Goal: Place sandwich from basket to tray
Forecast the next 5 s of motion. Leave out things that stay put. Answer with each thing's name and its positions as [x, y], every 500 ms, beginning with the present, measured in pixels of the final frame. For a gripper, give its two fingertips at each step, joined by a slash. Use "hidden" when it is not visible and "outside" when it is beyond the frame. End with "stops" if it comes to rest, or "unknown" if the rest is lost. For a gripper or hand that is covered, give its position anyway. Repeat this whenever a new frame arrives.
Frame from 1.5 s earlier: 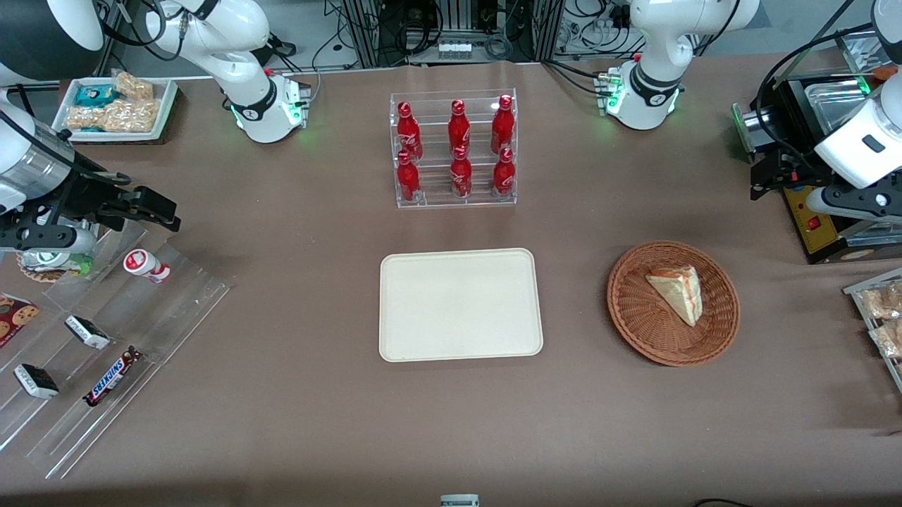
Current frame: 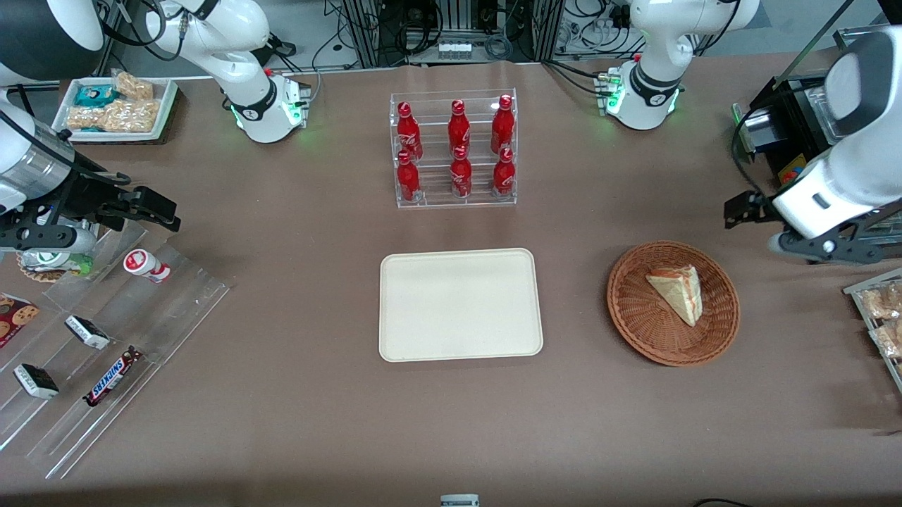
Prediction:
triangular sandwich: [678, 293] [678, 293] [678, 293] [670, 297] [662, 301] [588, 310] [481, 307] [458, 306] stops
gripper: [728, 224]/[782, 232] [691, 255]/[736, 261] [674, 275]/[711, 265] [670, 293]/[695, 274] [673, 293]/[682, 287] [586, 299]/[595, 294] [476, 291]/[482, 290] [455, 292]/[461, 291] [452, 292]/[468, 290] [444, 286]/[485, 281] [486, 273]/[533, 262]

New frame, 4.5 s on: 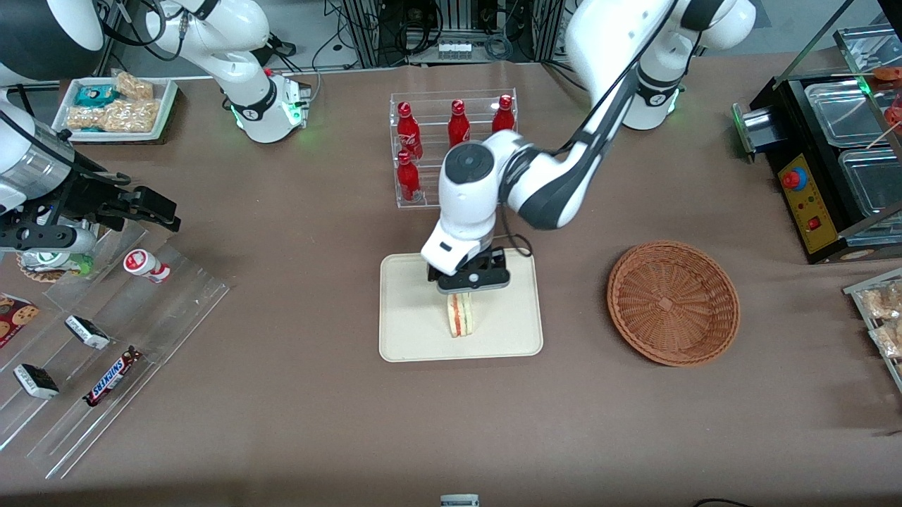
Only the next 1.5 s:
gripper: [444, 286]/[485, 281] [486, 273]/[533, 262] [588, 291]/[635, 279] [671, 252]/[722, 245]

